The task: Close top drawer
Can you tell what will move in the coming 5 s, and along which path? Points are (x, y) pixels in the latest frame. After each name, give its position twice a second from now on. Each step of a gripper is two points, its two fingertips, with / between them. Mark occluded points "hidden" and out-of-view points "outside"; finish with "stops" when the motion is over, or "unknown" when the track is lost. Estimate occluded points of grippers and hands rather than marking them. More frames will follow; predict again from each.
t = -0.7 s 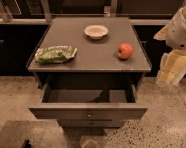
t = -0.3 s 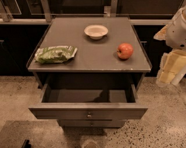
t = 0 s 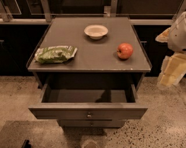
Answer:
grey wooden drawer: (89, 97) (89, 97) (89, 97) (89, 97) (89, 97) (89, 97) (89, 96) (89, 95) (89, 92) (90, 89) (90, 85)
robot gripper with yellow fingers: (156, 39)/(161, 87) (153, 66)/(155, 112) (148, 92)/(146, 129) (144, 110)/(139, 135) (141, 114)/(139, 130) (138, 118)/(138, 125) (135, 119)/(135, 122) (131, 117)/(131, 120) (128, 112)/(128, 115) (125, 106)/(125, 109) (121, 100)/(122, 103)

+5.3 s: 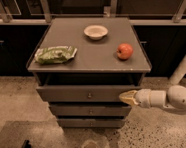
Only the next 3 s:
robot gripper with yellow fingers: (119, 96)/(120, 98) (118, 90)/(119, 93) (117, 88)/(118, 91) (125, 100)/(125, 103) (128, 103)/(127, 108) (129, 101)/(127, 110) (129, 99)/(126, 112)

